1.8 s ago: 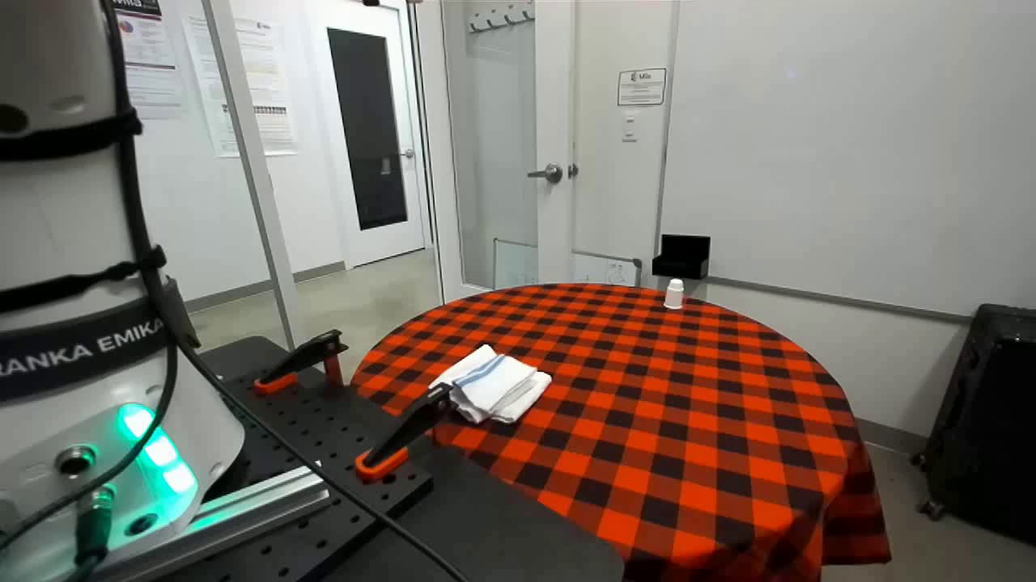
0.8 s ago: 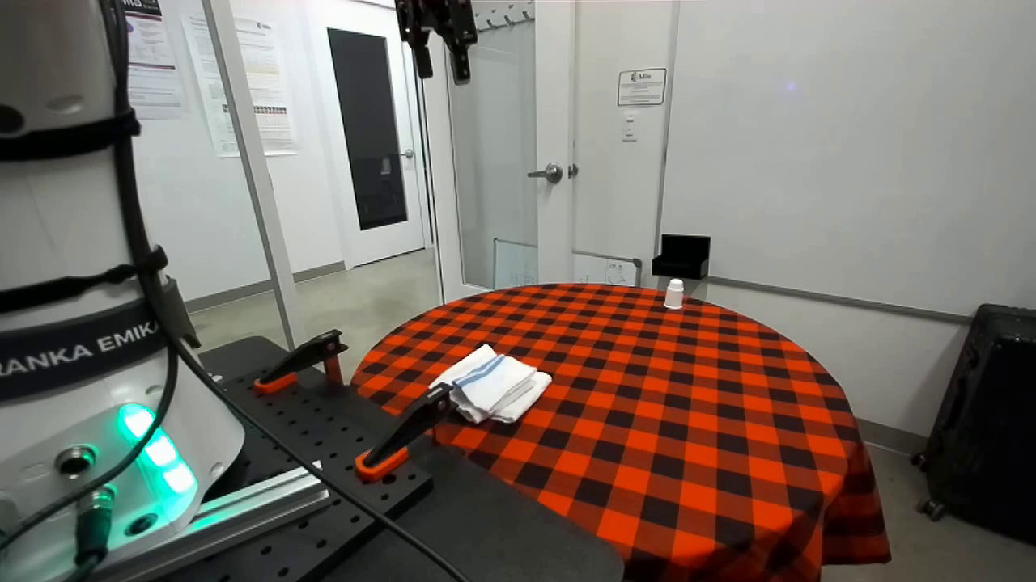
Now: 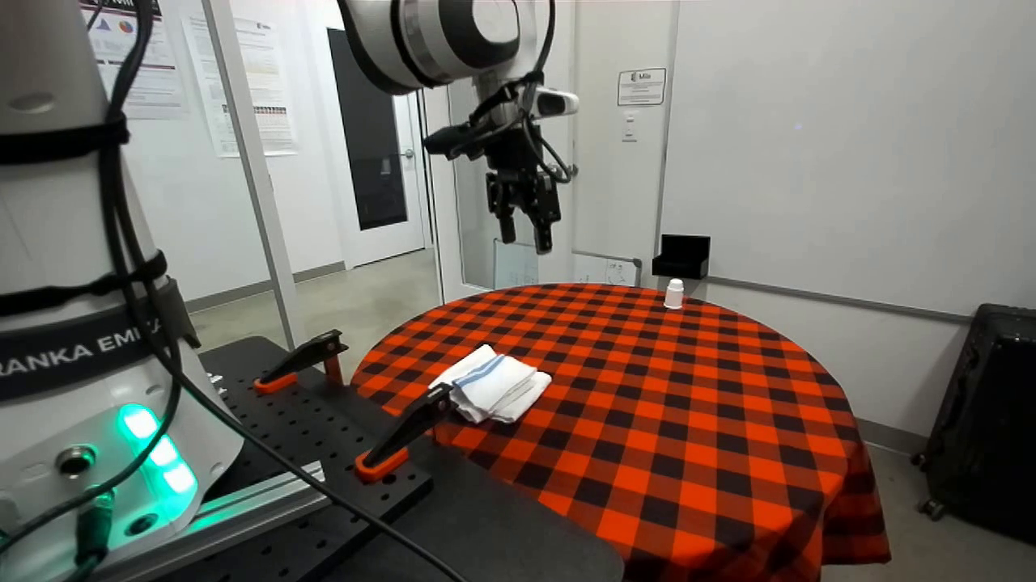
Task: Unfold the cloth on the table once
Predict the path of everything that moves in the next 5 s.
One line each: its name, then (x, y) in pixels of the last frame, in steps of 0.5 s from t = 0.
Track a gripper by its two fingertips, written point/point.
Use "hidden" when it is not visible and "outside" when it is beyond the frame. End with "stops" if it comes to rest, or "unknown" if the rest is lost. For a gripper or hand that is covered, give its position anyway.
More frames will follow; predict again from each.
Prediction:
gripper: (545, 252)/(512, 243) (558, 299)/(532, 281) (541, 329)/(520, 306) (530, 342)/(504, 318) (535, 357)/(505, 332) (540, 364)/(507, 339) (547, 377)/(513, 352) (537, 382)/(510, 361) (519, 384)/(512, 378) (516, 373)/(514, 372) (520, 320)/(519, 319)

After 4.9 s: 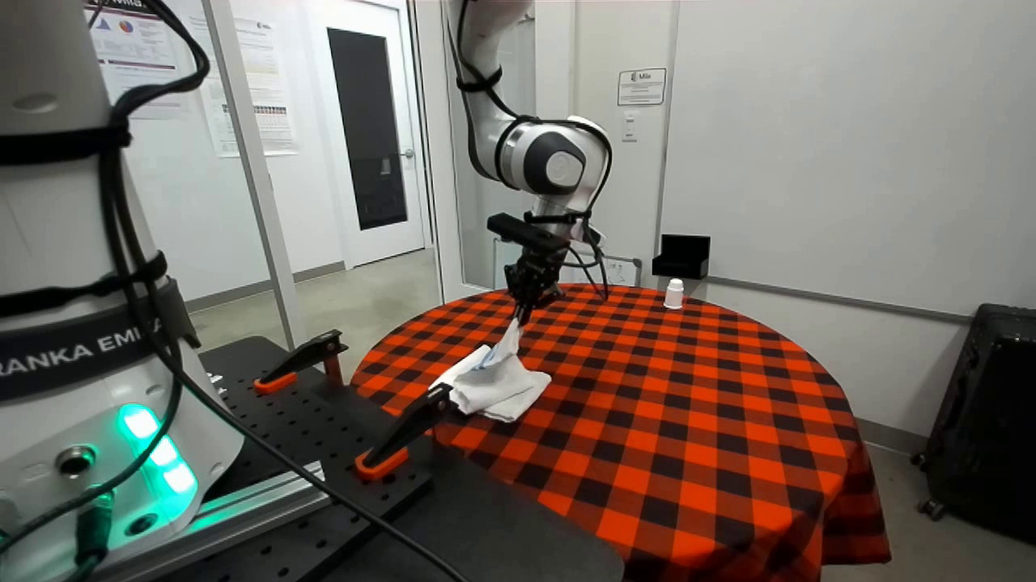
white cloth with blue stripes: (494, 380) (500, 352) (524, 310) (614, 230) (721, 173) (784, 180) (805, 185) (805, 187) (758, 163) (688, 165) (652, 168)
gripper: (520, 328)/(518, 327) (530, 256)/(528, 255) (555, 154)/(553, 154) outside outside outside outside outside outside outside outside

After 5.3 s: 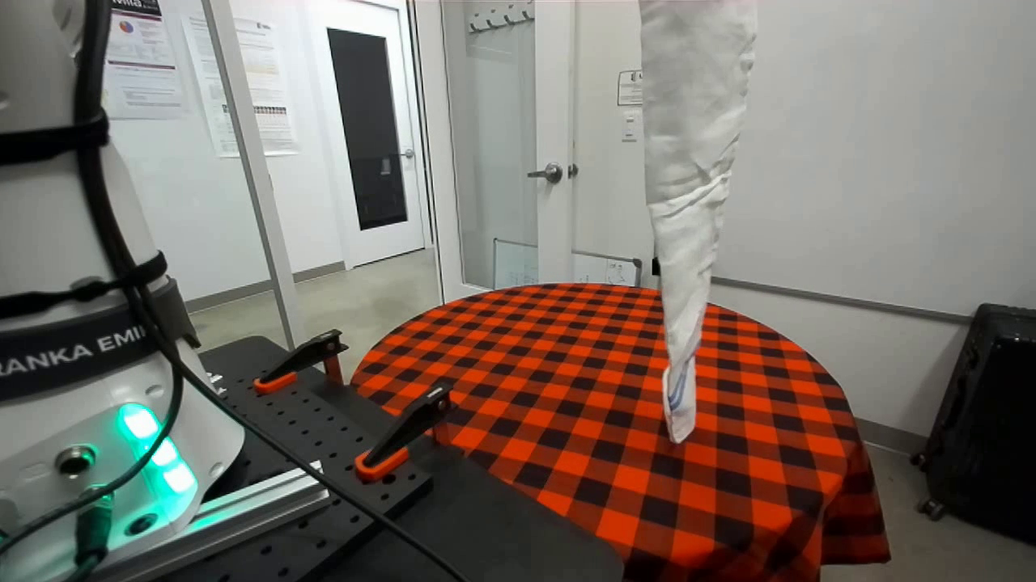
white cloth with blue stripes: (693, 171) (781, 235) (754, 222) (716, 208) (648, 248) (580, 288) (530, 321) (526, 338) (525, 352) (529, 361) (544, 377)
gripper: outside outside outside outside (580, 53)/(580, 52) (520, 117)/(520, 116) (513, 147)/(513, 146) (498, 186)/(497, 185) (483, 218)/(482, 217) (463, 237)/(462, 235) (465, 237)/(454, 225)

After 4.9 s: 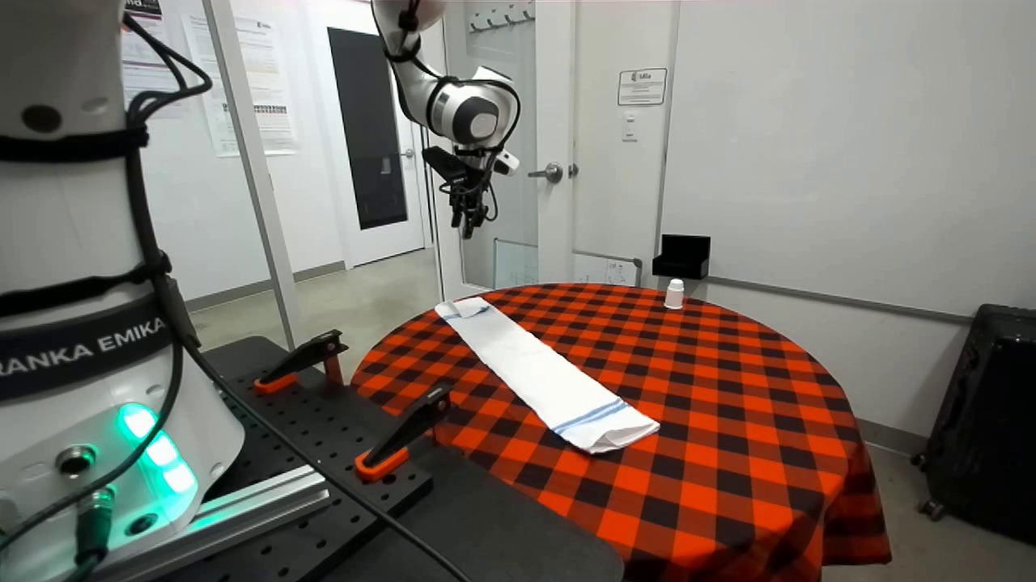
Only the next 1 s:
gripper: (465, 239)/(455, 228) (476, 227)/(455, 210) (505, 213)/(478, 202)

